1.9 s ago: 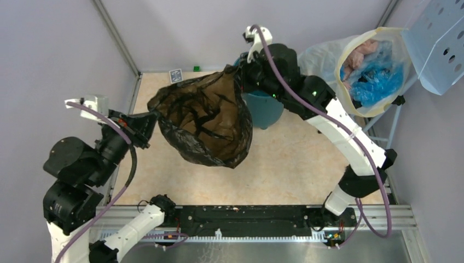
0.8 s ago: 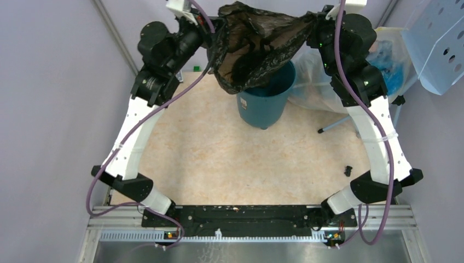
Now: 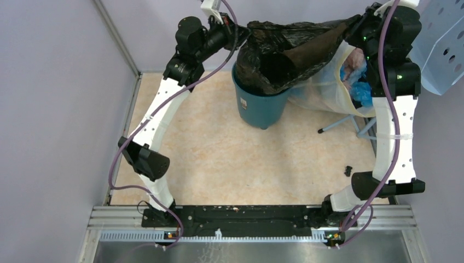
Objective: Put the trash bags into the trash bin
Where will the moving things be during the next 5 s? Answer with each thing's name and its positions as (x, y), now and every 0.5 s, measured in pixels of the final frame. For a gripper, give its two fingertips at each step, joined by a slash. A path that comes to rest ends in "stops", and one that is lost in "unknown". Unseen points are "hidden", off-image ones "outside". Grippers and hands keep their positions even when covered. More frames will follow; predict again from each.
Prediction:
black trash bag: (289, 55) (267, 56) (263, 61) (259, 67) (257, 75) (261, 74) (260, 62) (260, 65) (255, 70) (252, 79) (251, 82)
robot's left gripper: (251, 29)/(251, 29) (220, 34)/(220, 34) (220, 33)/(220, 33) (228, 43)/(228, 43) (243, 59)/(243, 59) (246, 54)/(246, 54) (230, 38)/(230, 38) (228, 40)/(228, 40) (230, 56)/(230, 56) (230, 60)/(230, 60) (230, 65)/(230, 65)
robot's right gripper: (350, 23)/(350, 23) (303, 37)/(303, 37) (291, 47)/(291, 47) (271, 65)/(271, 65) (268, 94)/(268, 94) (276, 69)/(276, 69) (306, 54)/(307, 54) (298, 57)/(316, 58) (279, 69)/(300, 68) (258, 71)/(274, 78) (251, 78)/(265, 85)

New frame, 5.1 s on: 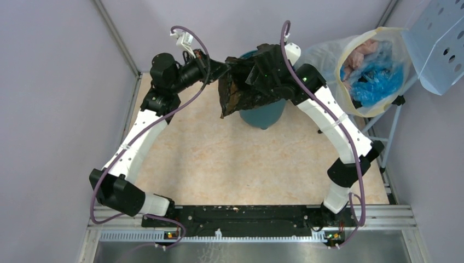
black trash bag: (251, 83) (254, 83) (258, 81) (259, 79) (263, 64) (262, 74) (268, 80) (265, 77) (261, 74) (261, 81) (261, 85)
robot's left gripper: (230, 65)/(230, 65) (229, 67)/(229, 67) (224, 82)/(224, 82) (225, 76)/(225, 76) (241, 38)/(241, 38) (252, 55)/(252, 55) (271, 71)/(271, 71) (264, 71)/(264, 71) (238, 48)/(238, 48) (222, 84)/(222, 84) (222, 82)/(222, 82)
robot's right gripper: (251, 79)/(265, 87) (274, 102)/(276, 102) (290, 112)/(290, 112) (291, 99)/(291, 99) (292, 56)/(292, 56) (280, 67)/(280, 67) (280, 71)/(280, 71) (275, 81)/(275, 81) (290, 73)/(290, 73) (294, 104)/(294, 104) (299, 95)/(300, 96)

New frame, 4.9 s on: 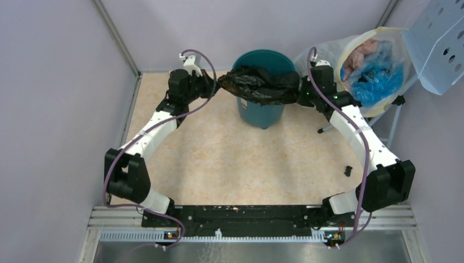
black trash bag: (261, 85) (261, 85) (262, 86) (262, 86) (262, 86) (263, 84) (266, 76) (262, 75) (261, 84) (250, 101) (251, 104)
teal trash bin: (264, 89) (264, 89) (264, 89) (264, 89) (264, 89) (264, 89) (264, 89) (262, 89) (259, 97) (250, 108) (250, 110)
robot's left gripper: (221, 84)/(221, 84) (224, 82)/(225, 82) (225, 82)/(226, 82) (228, 85)/(228, 85) (229, 86)/(229, 86) (229, 86)/(229, 86) (229, 85)/(229, 85) stops
robot's right gripper: (299, 98)/(299, 98) (296, 92)/(302, 93) (295, 76)/(310, 77) (280, 79)/(294, 75) (266, 85)/(277, 77) (274, 75)/(274, 75) (300, 54)/(300, 54) (293, 69)/(293, 69) (289, 88)/(289, 88) (274, 123)/(274, 123) (278, 128)/(278, 128)

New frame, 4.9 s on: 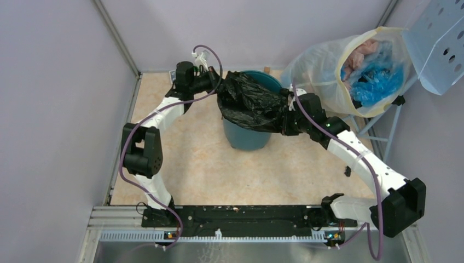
robot's left gripper: (233, 85)/(233, 85) (230, 88)/(230, 88) (228, 87)/(228, 87) (229, 87)/(229, 87) (229, 86)/(229, 86) (228, 82)/(228, 82) (229, 84)/(229, 84) (228, 92)/(228, 92) (201, 90)/(207, 85) (201, 125)/(205, 120) (220, 129)/(222, 124)
robot's right gripper: (277, 128)/(277, 128) (281, 122)/(288, 121) (274, 91)/(286, 86) (253, 86)/(263, 80) (258, 93)/(258, 93) (278, 67)/(278, 67) (280, 82)/(280, 82) (282, 91)/(285, 91) (292, 84)/(304, 85) (289, 110)/(298, 112) (289, 110)/(298, 111)

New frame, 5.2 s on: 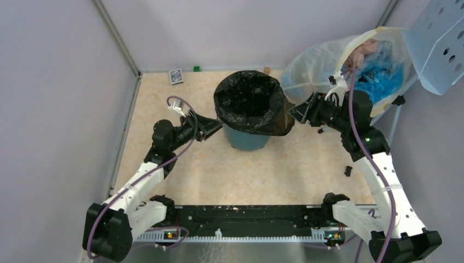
robot's left gripper: (222, 125)/(223, 121) (221, 121)/(222, 118) (222, 119)/(222, 119) (222, 127)/(222, 126) (215, 132)/(217, 130) (210, 131)/(213, 129) (204, 132)/(211, 125) (194, 122)/(203, 117) (204, 116)/(212, 111) (215, 118)/(222, 113) (218, 118)/(224, 114)
robot's right gripper: (289, 110)/(298, 111) (289, 110)/(298, 111) (287, 115)/(295, 116) (278, 132)/(287, 134) (278, 134)/(280, 135) (271, 137)/(272, 137) (285, 128)/(295, 128) (274, 96)/(274, 96) (249, 115)/(249, 115) (251, 128)/(251, 128) (254, 135)/(254, 135)

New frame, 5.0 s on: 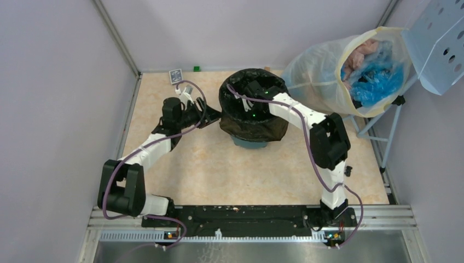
black trash bag: (254, 105) (256, 106) (257, 105) (255, 105) (256, 105) (255, 105) (255, 105) (256, 102) (253, 86) stops
teal trash bin: (252, 108) (254, 108) (256, 108) (253, 108) (252, 108) (252, 108) (252, 108) (253, 106) (251, 92) stops
robot's left gripper: (218, 118)/(224, 114) (223, 117)/(224, 116) (225, 115)/(226, 115) (221, 116)/(222, 116) (223, 136)/(224, 136) (225, 148)/(232, 146) (226, 149)/(237, 151) (228, 144)/(240, 147) (214, 119)/(225, 119) (188, 122)/(205, 122) (174, 127)/(195, 127)
robot's right gripper: (254, 135)/(254, 135) (256, 142)/(256, 142) (257, 142)/(257, 142) (256, 131)/(256, 131) (250, 102)/(250, 102) (271, 115)/(276, 112) (272, 154)/(286, 145) (263, 149)/(278, 143) (260, 119)/(274, 114) (304, 120)/(322, 123) (314, 126)/(335, 131)

